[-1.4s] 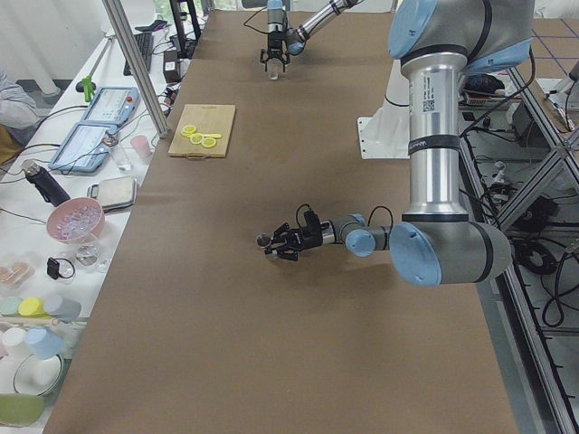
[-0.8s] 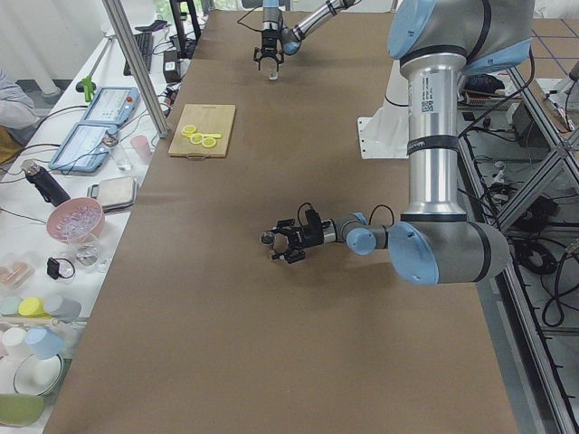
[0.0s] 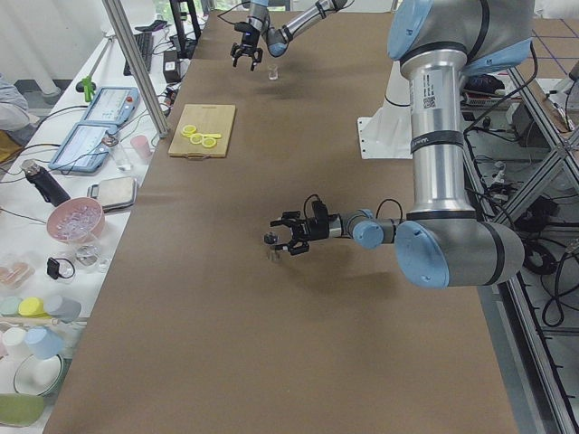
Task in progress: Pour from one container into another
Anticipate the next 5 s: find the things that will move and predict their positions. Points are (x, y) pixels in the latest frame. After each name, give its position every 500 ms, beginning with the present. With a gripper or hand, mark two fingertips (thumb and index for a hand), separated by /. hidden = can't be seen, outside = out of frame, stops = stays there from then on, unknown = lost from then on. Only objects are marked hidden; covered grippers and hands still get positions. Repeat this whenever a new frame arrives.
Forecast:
person's hand: outside outside outside outside outside outside (55, 89)/(61, 92) (71, 72)/(76, 76) (80, 64)/(86, 68) (84, 65)/(89, 69) (87, 66)/(92, 71)
robot's left gripper: (274, 247)/(270, 225) (276, 237)/(273, 215) (282, 204)/(279, 185) (283, 185)/(280, 170) (284, 180)/(282, 165) (281, 170)/(283, 154) (260, 168)/(263, 149) (229, 207)/(239, 188) (219, 257)/(234, 233) (268, 296)/(280, 266) (282, 317)/(290, 285)
robot's right gripper: (251, 73)/(235, 69) (225, 63)/(215, 57) (213, 50)/(210, 40) (231, 37)/(232, 27) (247, 31)/(249, 23) (263, 18)/(266, 10) (272, 16)/(274, 8) (273, 5)/outside (278, 2)/outside stops

